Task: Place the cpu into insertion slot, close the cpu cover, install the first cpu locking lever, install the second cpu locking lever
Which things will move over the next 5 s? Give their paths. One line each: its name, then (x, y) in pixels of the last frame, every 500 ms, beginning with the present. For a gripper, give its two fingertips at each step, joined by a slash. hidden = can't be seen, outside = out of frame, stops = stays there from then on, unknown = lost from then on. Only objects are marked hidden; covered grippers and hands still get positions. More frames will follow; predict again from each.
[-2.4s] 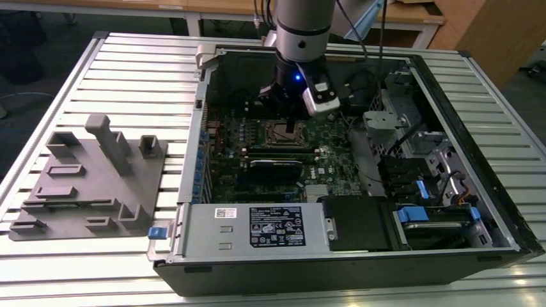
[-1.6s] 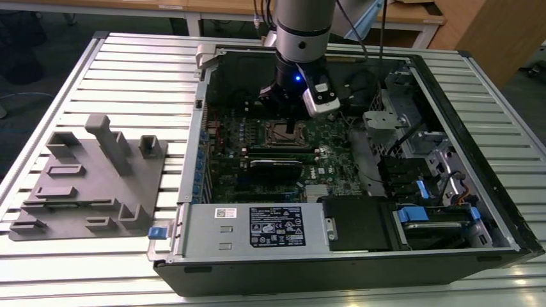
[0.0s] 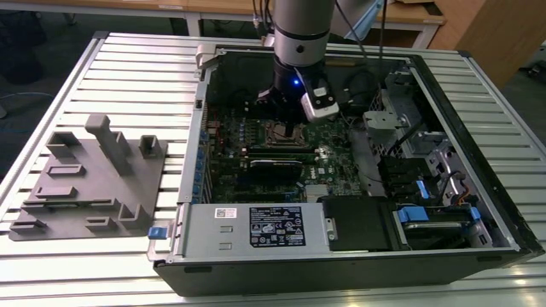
gripper: (290, 133)/(289, 133) (285, 134)/(285, 134) (282, 135)/(282, 135) (281, 135)/(280, 135) stops

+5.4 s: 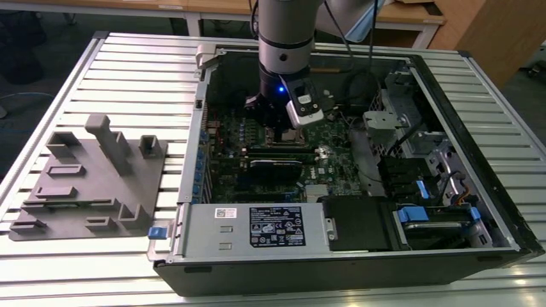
gripper: (279, 138)/(278, 138) (276, 139)/(276, 139) (273, 140)/(273, 140) (272, 142)/(272, 142) (272, 144)/(272, 144) stops

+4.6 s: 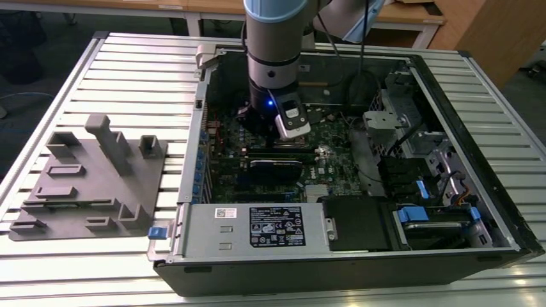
gripper: (270, 146)/(270, 146) (270, 147)/(269, 147) (268, 146)/(268, 146) (268, 145)/(267, 145) (268, 145)/(267, 145) (268, 144)/(267, 144) (267, 142)/(267, 142) (267, 141)/(267, 141) (268, 137)/(267, 137) (268, 131)/(268, 131) (269, 126)/(269, 126)

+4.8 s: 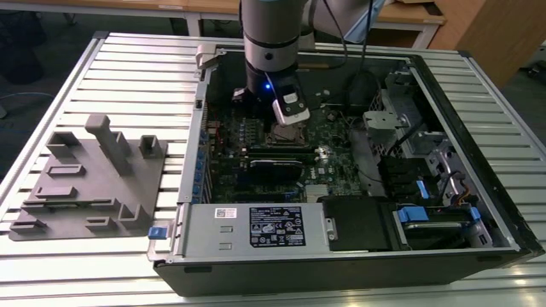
gripper: (269, 128)/(268, 128) (269, 125)/(269, 124) (269, 124)/(269, 124) (270, 123)/(269, 123) (271, 123)/(271, 123) (275, 123)/(274, 123) (278, 123)/(278, 123) (283, 123)/(282, 123) (285, 124)/(285, 124) (285, 127)/(285, 127) (285, 130)/(285, 130)

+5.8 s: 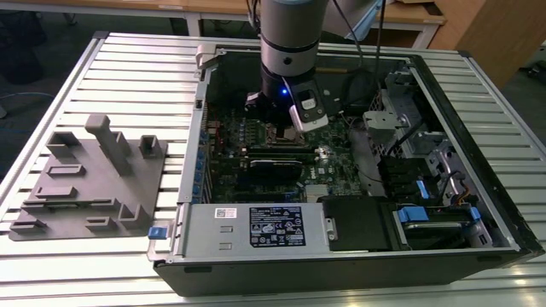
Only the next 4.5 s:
gripper: (281, 133)/(281, 133) (279, 135)/(279, 135) (277, 138)/(277, 138) (275, 140)/(275, 140) (275, 141)/(274, 141) (275, 141)/(274, 141) (272, 141)/(272, 141) (270, 142)/(269, 142) stops

